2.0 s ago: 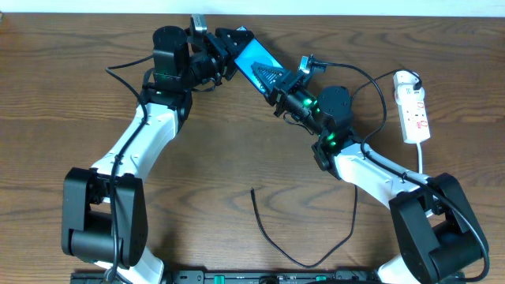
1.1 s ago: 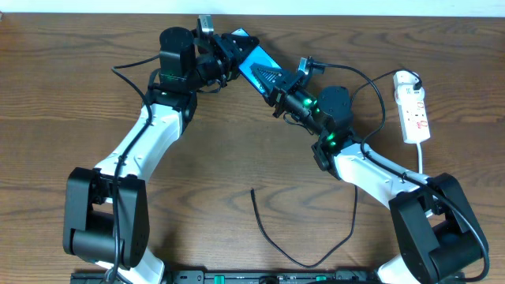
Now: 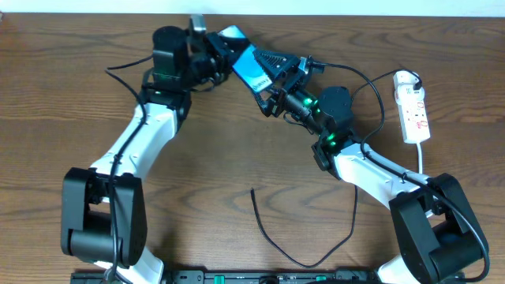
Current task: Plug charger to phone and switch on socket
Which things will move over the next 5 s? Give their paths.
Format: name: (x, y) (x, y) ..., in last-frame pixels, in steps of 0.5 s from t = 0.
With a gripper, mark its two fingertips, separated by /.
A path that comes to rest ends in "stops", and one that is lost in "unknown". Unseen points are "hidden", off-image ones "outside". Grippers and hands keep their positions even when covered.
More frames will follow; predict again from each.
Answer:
blue-screen Galaxy smartphone: (247, 58) (184, 53) (158, 59) stops
robot's left gripper: (248, 43)/(248, 42) (173, 36)/(173, 35) (162, 41)/(161, 40) stops
robot's right gripper: (255, 52)/(248, 80) (247, 66)/(251, 87) (212, 108)/(238, 122) (224, 143)/(259, 150) (234, 182)/(273, 177) (243, 209)/(279, 198) (243, 191)/(279, 179) (238, 197)/(272, 185) (240, 208)/(265, 201) (245, 210)/(263, 205) (244, 203)/(261, 198)

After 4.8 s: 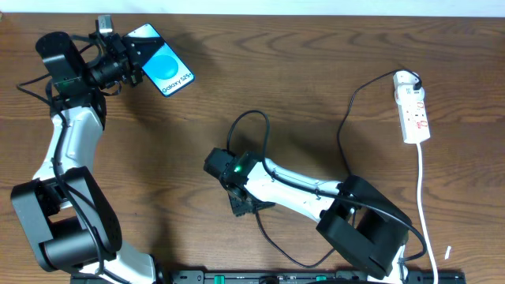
blue-screen Galaxy smartphone: (160, 60) (160, 60) (160, 60) (160, 60) (166, 59) (176, 58) (184, 57) (189, 57) stops
black charging cable: (355, 197) (355, 197) (354, 197) (354, 197) (348, 190) (338, 179) (331, 171) (328, 169) stops
robot's left gripper: (162, 42)/(162, 41) (162, 42)/(162, 41) (162, 42)/(162, 41) (162, 42)/(162, 41) (162, 42)/(162, 41) (176, 39)/(176, 38) (193, 37)/(194, 37) (194, 37)/(195, 37) (204, 39)/(204, 39) stops
robot's right gripper: (244, 208)/(262, 203) (250, 199)/(255, 197) (257, 196)/(257, 196) (233, 173)/(233, 173) (227, 154)/(227, 154) (217, 124)/(217, 124) (214, 117)/(214, 117) (211, 109)/(211, 109) (211, 108)/(211, 108) (213, 105)/(213, 105) (214, 104)/(214, 104)

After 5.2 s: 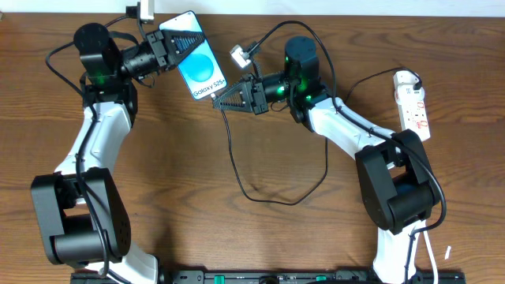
blue-screen Galaxy smartphone: (193, 55) (192, 54) (191, 53) (191, 53) (191, 54) (191, 54) (196, 62) (170, 58) (161, 58) (162, 59) (166, 70)
black charging cable: (326, 167) (325, 167) (324, 166) (324, 166) (324, 166) (324, 166) (324, 167) (315, 166) (312, 166) stops
robot's left gripper: (203, 37)/(203, 37) (203, 36)/(203, 36) (201, 35)/(202, 35) (202, 36)/(202, 36) (202, 36)/(202, 36) (202, 36)/(202, 36) (208, 45)/(208, 45) (179, 40)/(179, 40) (170, 38)/(170, 38) (171, 40)/(171, 40) (173, 48)/(173, 48)
robot's right gripper: (214, 103)/(214, 103) (213, 101)/(213, 101) (212, 99)/(212, 99) (211, 99)/(211, 99) (211, 99)/(211, 99) (211, 99)/(211, 99) (209, 93)/(211, 87) (221, 84)/(223, 76) (224, 87)/(238, 88) (242, 102)/(268, 106) (260, 97)/(291, 100)

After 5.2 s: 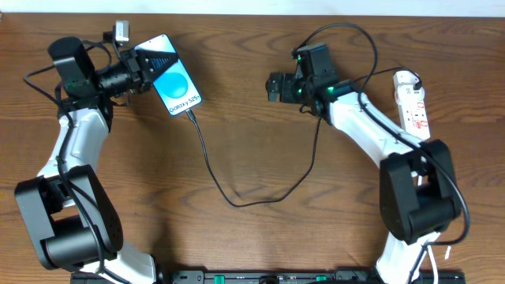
blue-screen Galaxy smartphone: (167, 75) (178, 94) (184, 105) (187, 113) (187, 117) (186, 119) (185, 120) (186, 122) stops
black charging cable: (311, 169) (315, 174) (319, 176) (323, 177) stops
robot's left gripper: (176, 57)/(176, 56) (181, 81)/(181, 81) (184, 91)/(185, 90) (188, 105)/(188, 104) (186, 106)/(187, 105) (184, 110)/(185, 110) (183, 112)/(184, 111) (183, 112)/(184, 111) (181, 114)/(186, 109) (176, 116)/(192, 101) (176, 117)/(194, 99)

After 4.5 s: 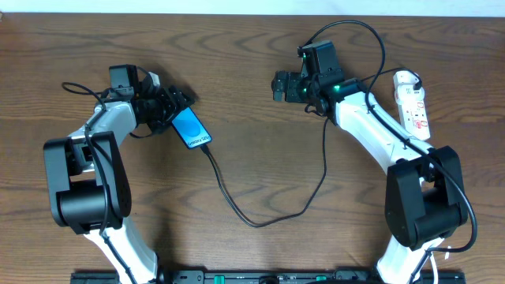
robot's left gripper: (176, 116)/(192, 101) (176, 117)/(194, 99) (172, 124)/(191, 105) (166, 130)/(187, 111) (153, 128)/(179, 113) (144, 87)/(183, 89) stops
robot's right gripper: (274, 84)/(307, 87) (274, 83)/(307, 86) (274, 83)/(307, 86) (274, 83)/(307, 86) (273, 81)/(307, 84) (273, 82)/(307, 84) (271, 85)/(304, 87) (308, 54)/(338, 57) (413, 55)/(447, 69) (438, 74)/(474, 87) (413, 91)/(443, 100)

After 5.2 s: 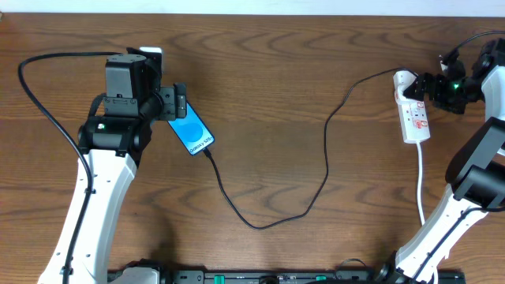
robot's right gripper: (407, 93)/(434, 103) (396, 89)/(422, 97) (395, 89)/(422, 98) (393, 93)/(419, 103) (397, 96)/(424, 108) (421, 85)/(455, 99) (429, 75)/(465, 91) stops

